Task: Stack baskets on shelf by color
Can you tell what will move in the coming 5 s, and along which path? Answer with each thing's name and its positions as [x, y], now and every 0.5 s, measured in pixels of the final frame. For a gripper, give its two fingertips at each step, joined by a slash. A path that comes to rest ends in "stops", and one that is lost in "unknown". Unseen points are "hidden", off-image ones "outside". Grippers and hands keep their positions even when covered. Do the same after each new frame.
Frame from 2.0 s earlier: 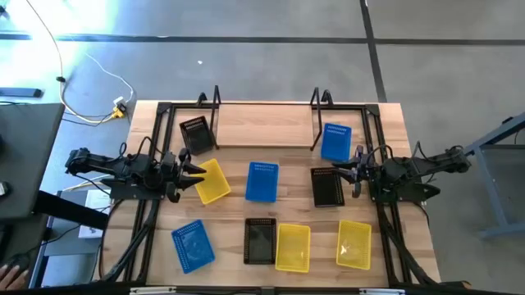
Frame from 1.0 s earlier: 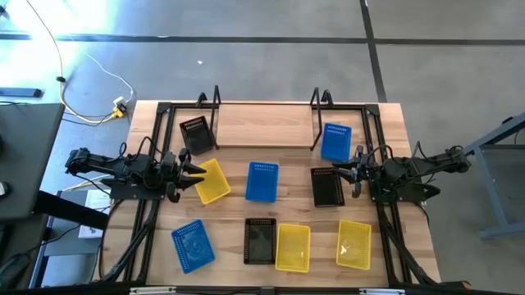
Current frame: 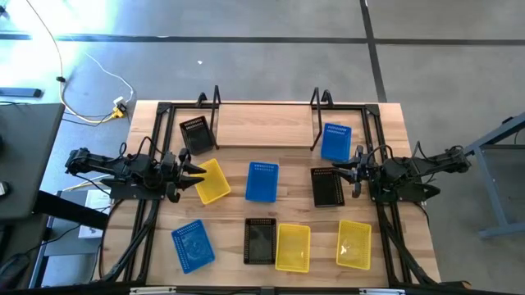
yellow plastic basket: [210, 181] [210, 181] [210, 181] [210, 181] [210, 181] [210, 181] [210, 181] [211, 180] [215, 182] [220, 184] [235, 169]
robot's left gripper: [206, 173]/[205, 179] [206, 171]/[205, 178] [205, 162]/[203, 165] [195, 147]/[192, 149] [208, 153]/[208, 158] [220, 172]/[221, 178] [220, 186]/[222, 191] [217, 191]/[220, 197] [216, 193]/[219, 199] [222, 201]/[222, 201] [237, 188]/[238, 188]

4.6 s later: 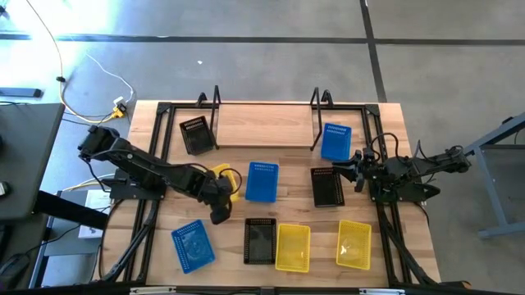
yellow plastic basket: [221, 184] [239, 166] [235, 125] stops
black plastic basket: [327, 187] [327, 187] [327, 187] [327, 187] [327, 187] [327, 187] [327, 187] [327, 187] [327, 187] [327, 187] [316, 171]
robot's left gripper: [225, 201]/[225, 201] [239, 181]/[239, 182] [235, 142]/[235, 142] [232, 139]/[232, 139] [232, 139]/[232, 141] [231, 134]/[231, 140] [240, 138]/[241, 145] [241, 151]/[243, 158] [240, 155]/[241, 162] stops
robot's right gripper: [332, 166]/[332, 164] [332, 166]/[332, 164] [332, 166]/[332, 164] [332, 166]/[332, 164] [332, 166]/[332, 164] [333, 170]/[332, 167] [334, 178]/[334, 175] [334, 197]/[333, 193] [333, 207]/[332, 203] [333, 208]/[333, 204] [328, 210]/[328, 210]

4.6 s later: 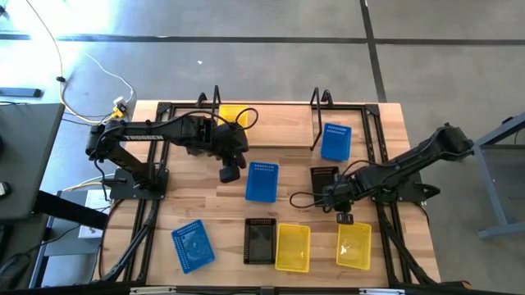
black plastic basket: [326, 187] [313, 167] [299, 147] [295, 135] [296, 127] stops
robot's left gripper: [240, 155]/[241, 162] [240, 155]/[241, 162] [239, 156]/[240, 163] [238, 156]/[239, 163] [238, 162]/[239, 169] [236, 182]/[236, 188] [226, 197]/[226, 203] [219, 207]/[219, 214] [215, 214]/[214, 221] [208, 225]/[208, 232] [199, 239]/[203, 246]
robot's right gripper: [333, 208]/[333, 205] [324, 211]/[324, 210] [302, 181]/[302, 181] [299, 149]/[299, 149] [302, 144]/[302, 144] [302, 144]/[302, 144] [301, 144]/[301, 143] [302, 142]/[302, 140] [304, 142]/[304, 137] [299, 143]/[300, 137] [298, 141]/[299, 134]

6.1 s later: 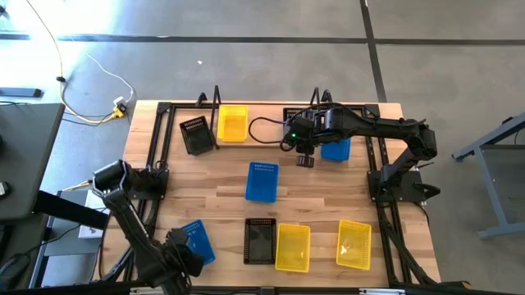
blue plastic basket: [193, 246] [193, 246] [193, 245] [196, 247] [209, 236] [215, 206] [222, 190] [229, 178] [234, 170] [235, 170] [239, 169]
robot's left gripper: [176, 252]/[183, 254] [174, 250]/[182, 252] [176, 249]/[183, 250] [180, 246]/[183, 246] [196, 232]/[196, 232] [200, 202]/[200, 202] [212, 179]/[212, 179] [221, 168]/[221, 168] [221, 168]/[221, 168] [223, 169]/[223, 169] [226, 170]/[226, 170]
robot's right gripper: [298, 145]/[299, 138] [298, 145]/[299, 139] [299, 145]/[300, 139] [300, 147]/[300, 141] [296, 173]/[294, 167] [279, 204]/[275, 197] [262, 206]/[258, 199] [248, 199]/[245, 192] [240, 203]/[238, 196] [241, 193]/[240, 186] [244, 188]/[243, 187]

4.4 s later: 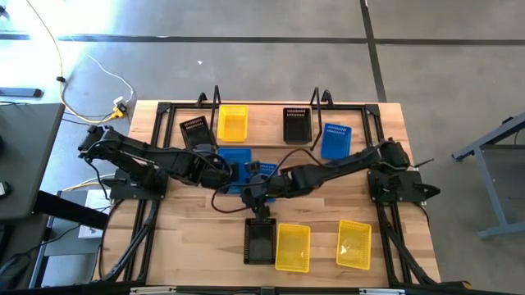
blue plastic basket: [235, 170] [239, 169] [238, 169] [250, 166] [260, 157] [262, 129] [263, 118] [264, 119] [265, 122] stops
robot's left gripper: [221, 169]/[221, 169] [226, 170]/[226, 170] [224, 170]/[227, 170] [221, 158]/[228, 161] [210, 135]/[216, 139] [204, 131]/[209, 135] stops
robot's right gripper: [240, 193]/[238, 187] [243, 189]/[242, 185] [245, 187]/[245, 187] [256, 185]/[256, 185] [261, 176]/[261, 176] [265, 143]/[265, 143] [264, 134]/[264, 134] [267, 136]/[267, 136] stops

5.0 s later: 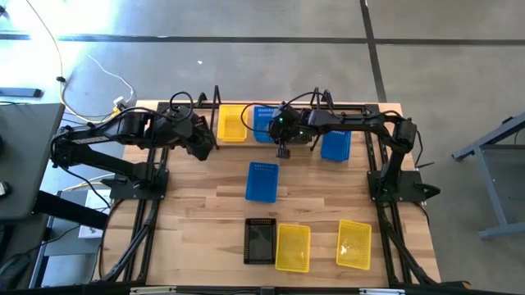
yellow plastic basket: [293, 247] [293, 247] [293, 247] [293, 247] [293, 247] [293, 247] [293, 247] [293, 247] [293, 247] [294, 248] [300, 237]
robot's left gripper: [204, 131]/[209, 136] [204, 131]/[210, 135] [204, 131]/[209, 136] [207, 140]/[211, 145] [208, 145]/[211, 150] stops
robot's right gripper: [270, 139]/[270, 138] [267, 139]/[268, 134] [267, 143]/[267, 139] [262, 176]/[262, 171] [255, 212]/[256, 207] [267, 222]/[269, 216] [290, 227]/[294, 223] [304, 241]/[309, 239] [306, 245]/[311, 243] [308, 244]/[310, 243] [313, 229]/[313, 229]

